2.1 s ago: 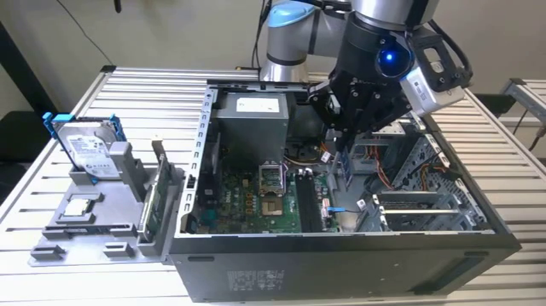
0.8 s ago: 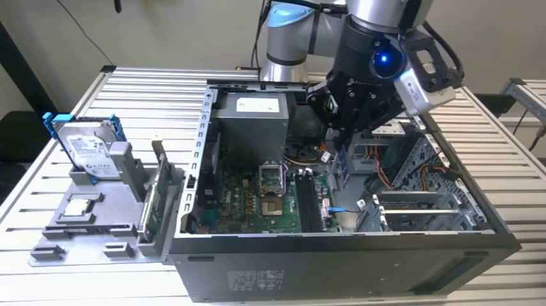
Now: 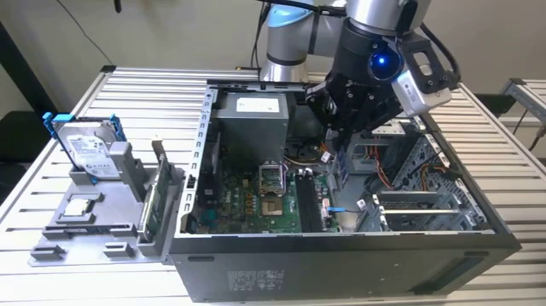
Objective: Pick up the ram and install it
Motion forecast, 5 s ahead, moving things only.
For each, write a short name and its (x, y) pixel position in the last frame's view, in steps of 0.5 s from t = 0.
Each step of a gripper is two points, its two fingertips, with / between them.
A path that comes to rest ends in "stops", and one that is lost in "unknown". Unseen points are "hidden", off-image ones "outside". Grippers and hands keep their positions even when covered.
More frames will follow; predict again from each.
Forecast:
blue RAM stick: (340, 151) (339, 154) (338, 157) (337, 160) (336, 163) (336, 165) (335, 168) (333, 171) (332, 174) (331, 176) (330, 178)
gripper: (341, 148)/(338, 148) (340, 151)/(337, 150) (339, 154)/(336, 153) (338, 157)/(335, 157) (338, 161)/(335, 161) (338, 164)/(335, 164) (336, 167)/(333, 167) (334, 169)/(331, 170) (332, 173)/(330, 173) (330, 175)/(328, 175) (329, 178)/(326, 178)

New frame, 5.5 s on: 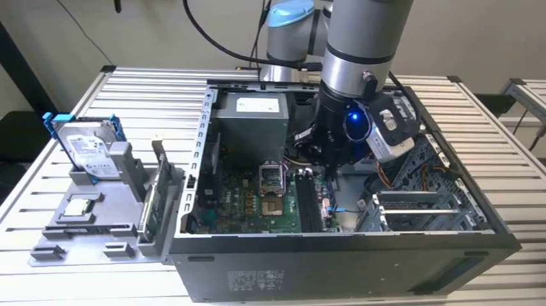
blue RAM stick: (328, 180) (328, 181) (328, 183) (326, 185) (325, 187) (323, 190) (322, 193) stops
gripper: (329, 178)/(326, 178) (329, 179)/(326, 179) (328, 181)/(326, 181) (329, 183)/(326, 183) (327, 186)/(325, 186) (326, 189)/(324, 189) (325, 192)/(323, 192) (324, 194)/(322, 194) stops

